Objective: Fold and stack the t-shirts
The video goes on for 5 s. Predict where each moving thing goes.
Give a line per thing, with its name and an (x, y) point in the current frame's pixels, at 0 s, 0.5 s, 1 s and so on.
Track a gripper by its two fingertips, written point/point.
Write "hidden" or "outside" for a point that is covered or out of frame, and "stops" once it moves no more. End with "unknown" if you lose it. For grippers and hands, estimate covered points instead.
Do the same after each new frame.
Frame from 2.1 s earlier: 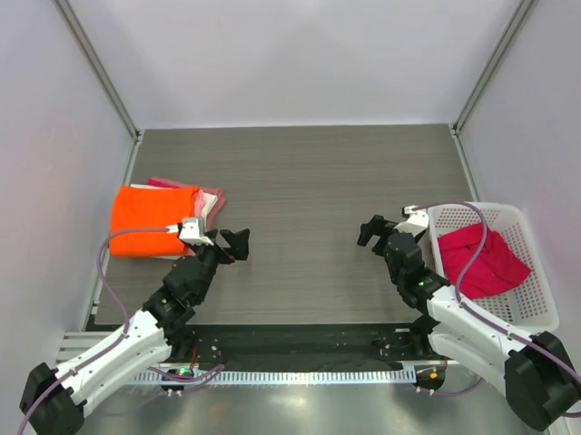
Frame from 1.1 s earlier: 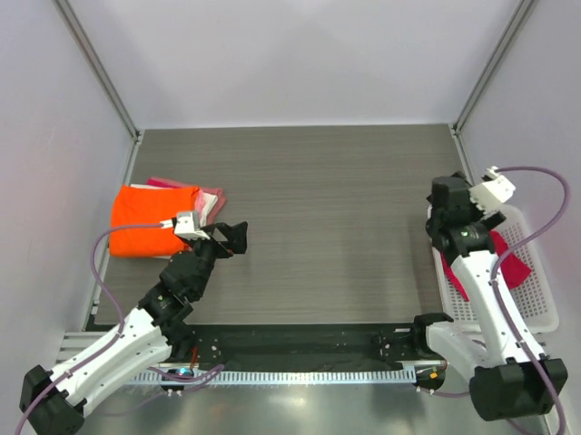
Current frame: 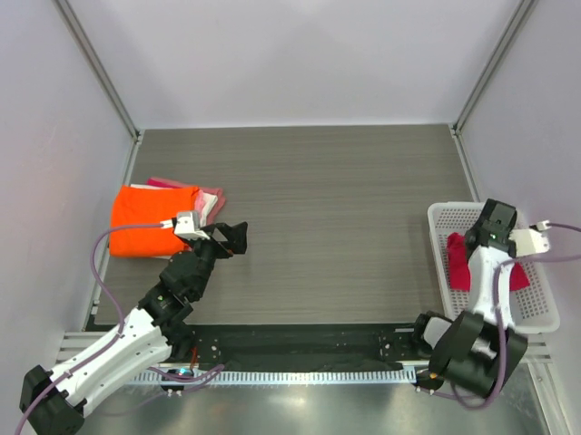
red t-shirt: (482, 262) (516, 97) (326, 157) (337, 241) (338, 243) (336, 243) (322, 236) (301, 220) (299, 213) (304, 212) (304, 212)
robot's left gripper: (215, 223)/(245, 221) (216, 224)/(245, 222) (215, 223)/(244, 221) (215, 224)/(244, 221) (215, 224)/(245, 222) (215, 224)/(245, 222) (215, 224)/(245, 222) (204, 227)/(233, 221) (195, 232)/(223, 222) (207, 231)/(236, 224) (209, 230)/(239, 223)
robot's right gripper: (483, 250)/(483, 250) (514, 99)/(514, 99) (337, 145)/(337, 145) (313, 224)/(331, 222) (331, 242)/(344, 241) (315, 251)/(330, 251) (316, 249)/(316, 249) (249, 142)/(249, 142) (359, 198)/(377, 205) (367, 213)/(386, 218) (357, 196)/(371, 200)

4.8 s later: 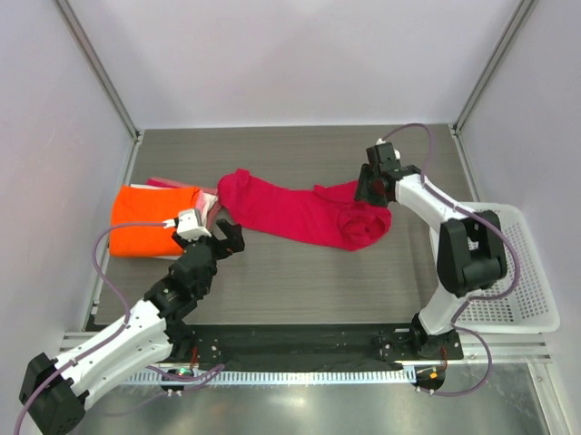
red t-shirt: (304, 212) (304, 212) (304, 212) (302, 217) (296, 228) (296, 231) (295, 230) (306, 236) (309, 237) (317, 165) (347, 206)
robot's left gripper: (209, 231)/(239, 223) (210, 230)/(239, 223) (212, 230)/(242, 224) (217, 232)/(246, 228) (219, 233)/(249, 229) (219, 232)/(249, 229) (220, 233)/(249, 230) (220, 233)/(250, 229) (237, 210)/(268, 204) (224, 202)/(256, 192) (235, 219)/(266, 211)
robot's right gripper: (358, 200)/(371, 203) (360, 201)/(364, 202) (361, 181)/(361, 181) (358, 227)/(358, 227) (342, 287)/(342, 287) (338, 287)/(348, 291) (342, 282)/(342, 282) (337, 222)/(337, 222) (347, 230)/(347, 230) (324, 102)/(324, 102) (374, 195)/(374, 195)

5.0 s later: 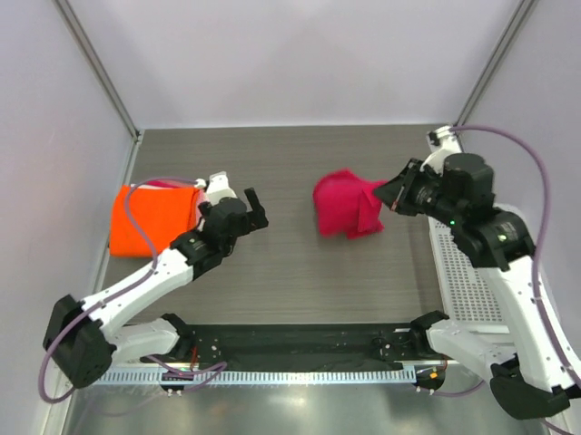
red t-shirt: (347, 205) (350, 223) (357, 205) (343, 200) (277, 174) (329, 232) (331, 236) (331, 236) (330, 235) (328, 233) (305, 162)
robot's left gripper: (232, 217)/(263, 209) (275, 238)/(304, 240) (317, 225)/(345, 237) (313, 202)/(314, 202) (282, 126)/(294, 129) (266, 208)/(297, 213) (243, 221)/(265, 220) (250, 225)/(265, 223) (259, 217)/(263, 216) (255, 202)/(255, 202) (210, 136)/(211, 135)
robot's right gripper: (375, 190)/(375, 190) (366, 181)/(366, 181) (356, 153)/(356, 153) (364, 153)/(364, 153) (382, 165)/(382, 165) (382, 234)/(382, 234) (389, 241)/(389, 241) (389, 245)/(389, 245) (388, 244)/(388, 244) (377, 232)/(377, 232) (400, 124)/(400, 124)

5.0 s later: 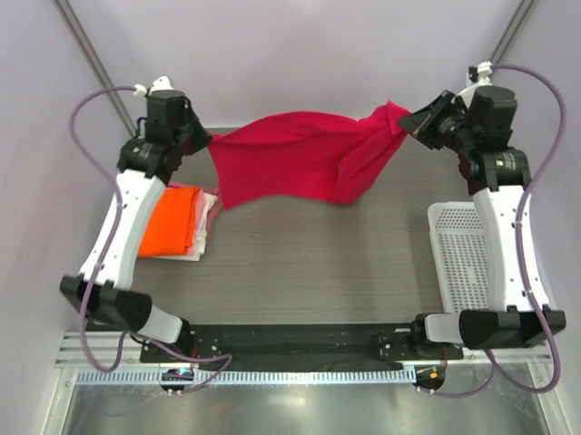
red t-shirt: (303, 156) (325, 199) (308, 242) (316, 107) (305, 161) (313, 208) stops
robot's left gripper: (207, 134)/(207, 134) (139, 149)/(140, 149) (203, 149)/(204, 149) (175, 84)/(176, 84) (204, 205)/(204, 205) (207, 247)/(207, 247) (203, 248)/(204, 248) stops
robot's right gripper: (400, 122)/(400, 122) (451, 161)/(451, 161) (398, 139)/(398, 139) (424, 47)/(424, 47) (386, 197)/(386, 197) (381, 254)/(384, 256) (377, 270)/(390, 282) (384, 250)/(395, 260) (389, 242)/(399, 248) (386, 242)/(386, 243) (383, 240)/(395, 246)

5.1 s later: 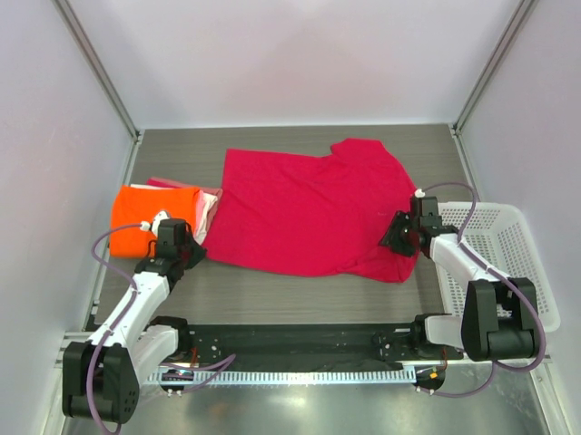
red t-shirt: (313, 211) (313, 211) (317, 207) (322, 200) (322, 197) stops
robot's left gripper: (202, 250)/(203, 250) (202, 250)/(202, 249) (204, 238)/(204, 238) (209, 214)/(210, 214) (217, 203)/(217, 203) (218, 194)/(218, 193) (211, 197)/(228, 181) (216, 229)/(234, 212) (223, 231)/(237, 214) (229, 219)/(233, 213) (229, 215)/(229, 215)
robot's right gripper: (380, 243)/(390, 248) (381, 250)/(381, 250) (392, 234)/(392, 234) (400, 211)/(400, 211) (410, 197)/(410, 197) (401, 187)/(401, 187) (388, 175)/(405, 187) (381, 221)/(393, 234) (388, 237)/(396, 249) (392, 234)/(394, 238) (400, 233)/(405, 242)

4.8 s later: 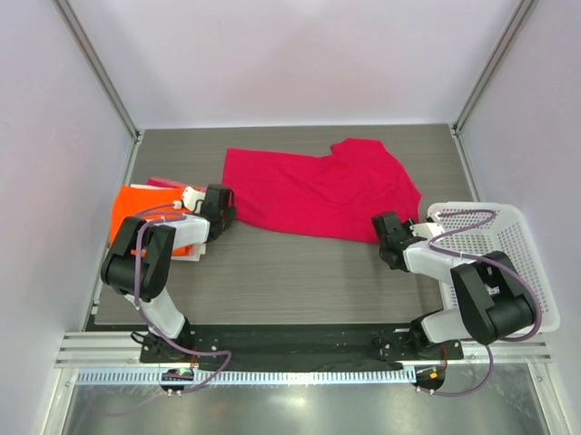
robot's left gripper: (230, 214)/(230, 213) (220, 227)/(221, 227) (219, 229)/(219, 229) (218, 231)/(218, 231) (217, 232)/(217, 232) (217, 233)/(217, 233) (217, 233)/(217, 232) (216, 233)/(216, 233) (216, 232)/(216, 232) (216, 206)/(217, 206) (204, 186)/(204, 186)
robot's right gripper: (395, 234)/(400, 242) (407, 235)/(411, 244) (405, 237)/(410, 246) (407, 240)/(407, 240) (400, 224)/(409, 237) (392, 232)/(399, 241) (385, 244)/(392, 252) (392, 240)/(398, 249) (397, 240)/(397, 240) (404, 199)/(404, 199) (422, 174)/(422, 174)

